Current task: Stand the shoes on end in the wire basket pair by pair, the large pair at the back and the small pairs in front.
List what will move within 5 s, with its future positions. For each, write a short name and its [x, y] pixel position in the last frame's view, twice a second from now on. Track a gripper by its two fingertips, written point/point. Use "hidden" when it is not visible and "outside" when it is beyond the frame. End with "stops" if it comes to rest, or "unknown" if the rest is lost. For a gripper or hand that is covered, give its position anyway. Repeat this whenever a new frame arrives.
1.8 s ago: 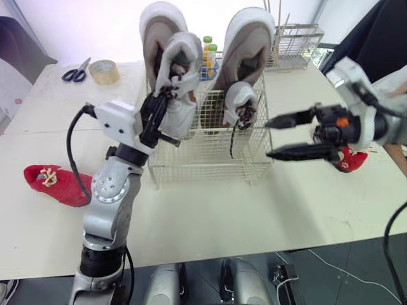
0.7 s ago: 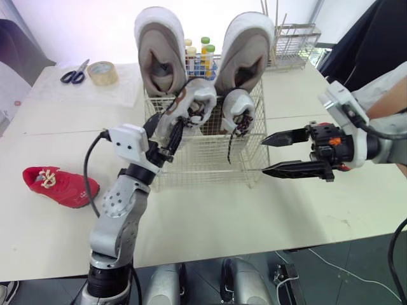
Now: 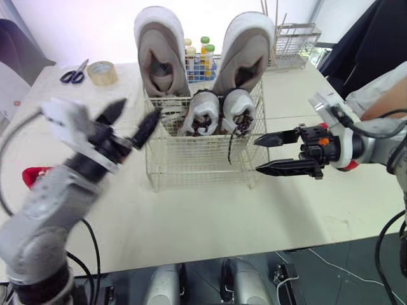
small white shoe: [200, 122] [201, 122] [194, 123] [194, 123] [193, 123] [190, 124] [183, 124] [189, 121] stops
small red shoe: [342, 148] [342, 148] [334, 145] [334, 143] [334, 139] [334, 132] hidden [205, 149] [205, 156] [205, 149] [207, 152]
small red shoe: [61, 186] [61, 186] [59, 190] [59, 190] [58, 191] [54, 194] [47, 199] [52, 194] stops
left gripper: [126, 98]/[162, 109] [120, 97]/[148, 114] [218, 166]/[230, 205] [216, 170]/[231, 207] [212, 171]/[228, 207] [195, 159]/[212, 191] [152, 113]/[164, 134] [121, 105]/[127, 128] [174, 139]/[165, 164] [170, 169]/[172, 209] [174, 173]/[179, 187]
right gripper: [253, 142]/[255, 169] [340, 69]/[327, 76] [389, 159]/[356, 164] [364, 147]/[337, 158] [349, 137]/[326, 152] [350, 132]/[327, 147] outside [226, 98]/[248, 143] [215, 108]/[243, 145] stops

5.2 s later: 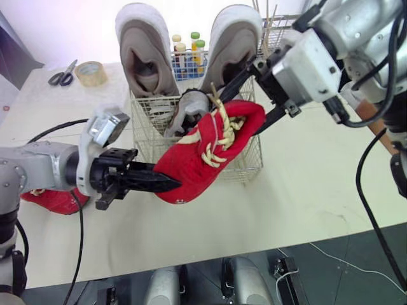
small red shoe: [209, 151] [202, 65] [192, 39] [205, 53] [219, 67] [251, 68] [266, 93] [256, 125] [248, 138] [245, 143] [244, 146]
small red shoe: [52, 194] [54, 193] [58, 190] stops
left gripper: [176, 171]/[182, 184] [182, 122]/[189, 126] [185, 91]/[191, 86] [191, 106]/[198, 106] [197, 122]/[205, 125] [180, 134]/[186, 148] [163, 137]/[166, 157] [158, 132]/[162, 152] [159, 129]/[163, 147] [161, 130]/[166, 147] [162, 132]/[167, 148]
right gripper: [214, 105]/[242, 141] [302, 36]/[298, 71] [258, 39]/[240, 44] [253, 40]/[240, 44] [249, 40]/[240, 44] [274, 43]/[269, 53] [285, 74]/[281, 86] [271, 107]/[268, 119] [259, 119]/[257, 141] [255, 119]/[253, 145] [262, 114]/[262, 137]

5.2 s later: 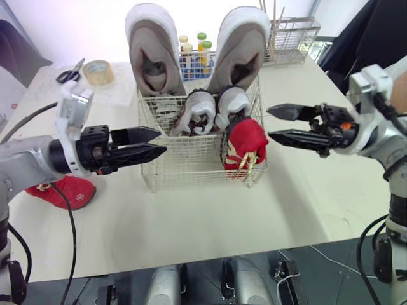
small red shoe: [58, 191] [51, 195] [50, 195] [51, 194] [52, 193] [39, 162] [18, 113] [113, 99] [157, 107] [163, 124] [169, 136]
left gripper: [162, 133]/[167, 149] [95, 96]/[106, 104] outside [18, 194]/[33, 189] [28, 187]/[38, 186] outside outside [132, 74]/[141, 78] [137, 90]/[147, 95] [136, 112]/[149, 117] [128, 129]/[145, 135]
right gripper: [266, 111]/[267, 133] outside [183, 42]/[207, 107] [195, 78]/[229, 140] [207, 116]/[239, 170] [224, 104]/[242, 153] [249, 70]/[252, 114] [261, 56]/[260, 93] [271, 48]/[268, 82] [274, 51]/[271, 84] [274, 58]/[272, 89]

